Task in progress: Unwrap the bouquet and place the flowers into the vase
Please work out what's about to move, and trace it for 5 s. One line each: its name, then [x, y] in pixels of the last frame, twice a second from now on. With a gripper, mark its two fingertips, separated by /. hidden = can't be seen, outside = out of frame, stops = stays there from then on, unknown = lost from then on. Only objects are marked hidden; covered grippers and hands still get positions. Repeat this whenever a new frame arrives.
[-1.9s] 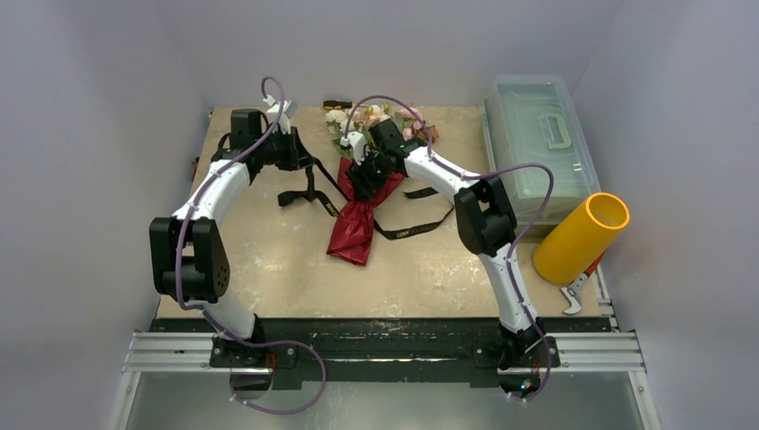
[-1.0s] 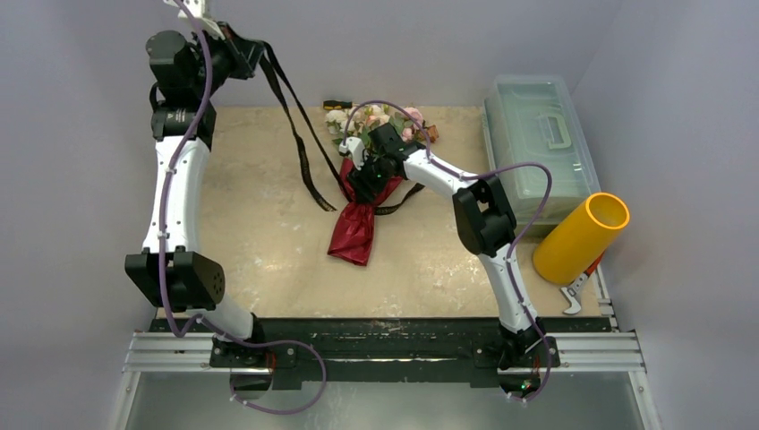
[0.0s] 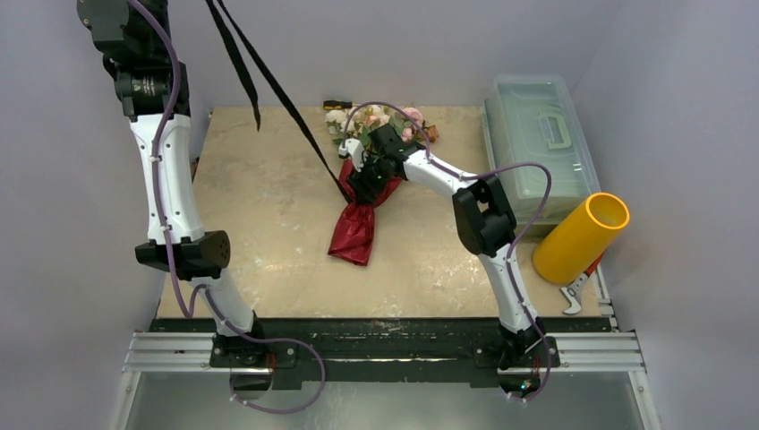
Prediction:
black ribbon: [263, 76] [227, 97] [271, 116] [302, 107] [320, 107] [376, 95] [433, 84] [457, 146] [469, 222] [466, 236] [464, 236]
robot's left gripper: outside outside outside outside outside [269, 18]/[274, 17] [291, 64]/[310, 60] [302, 89]/[323, 87] [312, 127]/[336, 131] [316, 157]/[342, 167] [351, 191]/[363, 197]
robot's right gripper: [358, 203]/[365, 189] [358, 203]/[365, 188] [331, 154]/[345, 130] [302, 114]/[311, 87] [307, 137]/[307, 137] [328, 98]/[328, 98] [411, 30]/[411, 30] [451, 101]/[451, 101] [465, 201]/[465, 201] [468, 230]/[481, 212] [424, 194]/[438, 180]

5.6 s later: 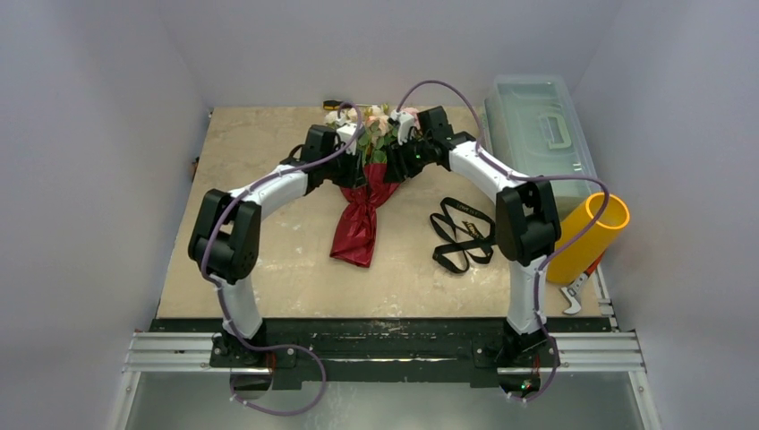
dark red wrapping paper: [363, 209] [357, 207] [350, 204] [344, 202] [328, 199] [320, 198] stops
robot's left gripper: [362, 180]/[366, 181] [366, 181]/[372, 182] [362, 177]/[362, 177] [319, 155]/[319, 155] [274, 151]/[274, 151] [264, 169]/[264, 169] [258, 161]/[264, 163] [264, 139]/[278, 143] [284, 165]/[289, 166] [282, 177]/[292, 178] [277, 180]/[287, 181]
robot's right gripper: [384, 180]/[392, 175] [382, 183]/[388, 179] [382, 183]/[388, 179] [382, 184]/[386, 180] [382, 182]/[387, 178] [383, 180]/[387, 176] [380, 179]/[387, 173] [360, 161]/[372, 151] [328, 169]/[341, 160] [318, 180]/[333, 171] [325, 178]/[325, 178]

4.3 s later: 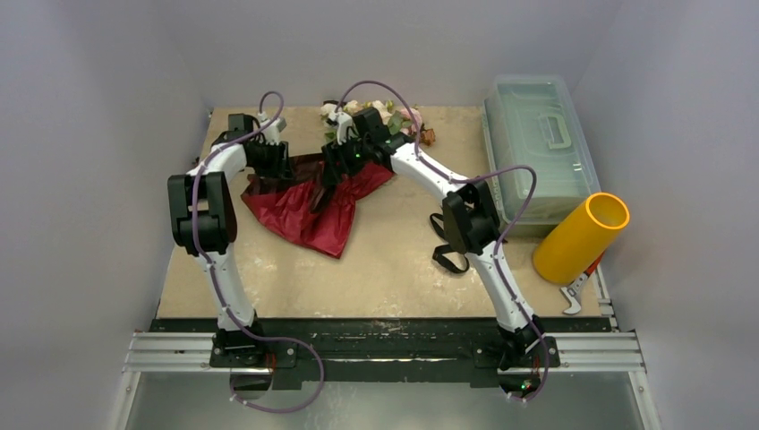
dark red wrapping paper: [318, 198] [318, 199] [319, 199] [341, 204] [352, 207] stops
robot's left gripper: [283, 176]/[293, 177] [278, 181]/[288, 181] [274, 179]/[283, 180] [271, 176]/[278, 177] [269, 173]/[275, 173] [265, 160]/[270, 160] [263, 149]/[288, 156] [324, 131]/[338, 151] [348, 162]/[355, 177] [342, 165]/[342, 165] [309, 227]/[309, 227]
robot's right gripper: [321, 181]/[335, 172] [319, 180]/[328, 175] [349, 162]/[349, 162] [427, 206]/[427, 206] [442, 223]/[442, 223] [438, 227]/[438, 227] [428, 233]/[436, 224] [418, 206]/[432, 192] [405, 187]/[420, 174] [390, 186]/[403, 175] [380, 196]/[390, 186]

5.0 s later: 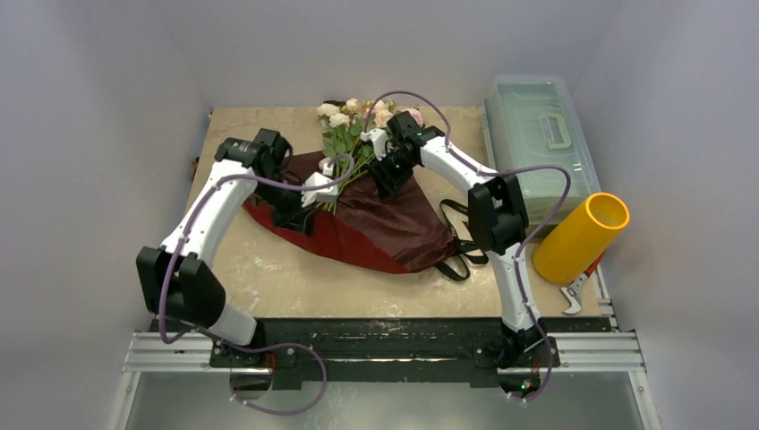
dark red wrapping paper: [352, 213] [342, 216] [349, 213] [349, 215] [348, 220] [333, 228] [327, 229] [327, 218] [321, 216] [316, 222] [313, 227]
robot's left gripper: [306, 233]/[306, 233] [280, 287]/[280, 287] [295, 230]/[296, 254] [252, 133]/[269, 139] [288, 208]/[303, 214] [265, 243]/[282, 254] [248, 229]/[266, 240] [235, 206]/[254, 214] [234, 198]/[252, 208] [248, 248]/[259, 264] [230, 273]/[243, 291]
robot's right gripper: [381, 196]/[390, 187] [368, 203]/[376, 193] [359, 226]/[364, 215] [357, 240]/[357, 227] [351, 271]/[347, 253] [361, 275]/[357, 252] [380, 264]/[378, 242] [397, 253]/[398, 232] [388, 244]/[391, 225] [380, 250]/[383, 232] [386, 250]/[389, 231]

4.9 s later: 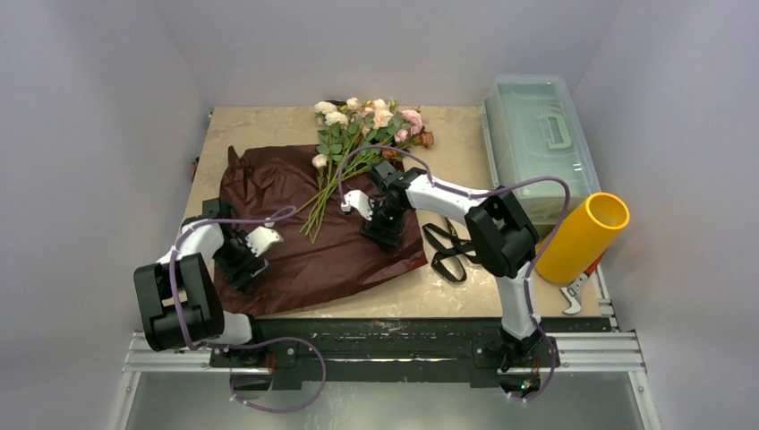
peach rose spray with leaves: [359, 140] [359, 140] [359, 140] [359, 140] [360, 133] [361, 113] [362, 94] [371, 84] [384, 78] [396, 72] [386, 86]
single pale pink rose: [321, 183] [321, 183] [321, 183] [321, 183] [323, 186] [327, 194] [331, 202] [344, 211] [361, 219] [377, 227] [378, 228]
robot's left gripper: [232, 273]/[244, 291] [244, 200]/[259, 215] [331, 161]/[340, 165] [341, 160]/[345, 162] [340, 171]/[341, 172] [343, 146]/[344, 146] [349, 135]/[350, 135] [358, 134]/[359, 134] [338, 131]/[356, 145] [300, 127]/[328, 143] [324, 133]/[336, 151]
robot's right gripper: [385, 250]/[388, 232] [383, 236]/[389, 217] [389, 192]/[403, 181] [390, 186]/[405, 176] [391, 186]/[406, 176] [389, 186]/[404, 176] [373, 150]/[391, 141] [355, 105]/[365, 105] [363, 89]/[363, 89] [383, 77]/[383, 77] [377, 96]/[377, 96]

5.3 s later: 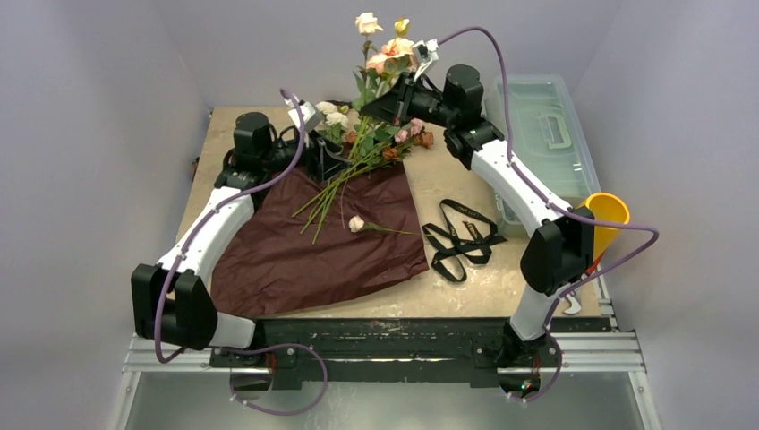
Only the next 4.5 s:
peach rose spray with leaves: [371, 97] [360, 102] [356, 107] [371, 107] [403, 91] [521, 70] [649, 113] [682, 138] [677, 152] [637, 163]
robot's left gripper: [341, 149]/[350, 161] [343, 163]/[343, 163] [340, 162]/[340, 162] [341, 170]/[341, 170] [336, 158]/[350, 182] [331, 141]/[348, 156] [346, 145]/[363, 160] [359, 147]/[375, 165] stops
robot's right gripper: [363, 108]/[363, 108] [352, 115]/[361, 114] [348, 126]/[360, 126] [363, 117]/[363, 117] [386, 99]/[386, 99] [500, 86]/[500, 86] [622, 119]/[622, 119] [680, 159]/[680, 159] [665, 159]/[665, 159] [619, 183]/[628, 186]

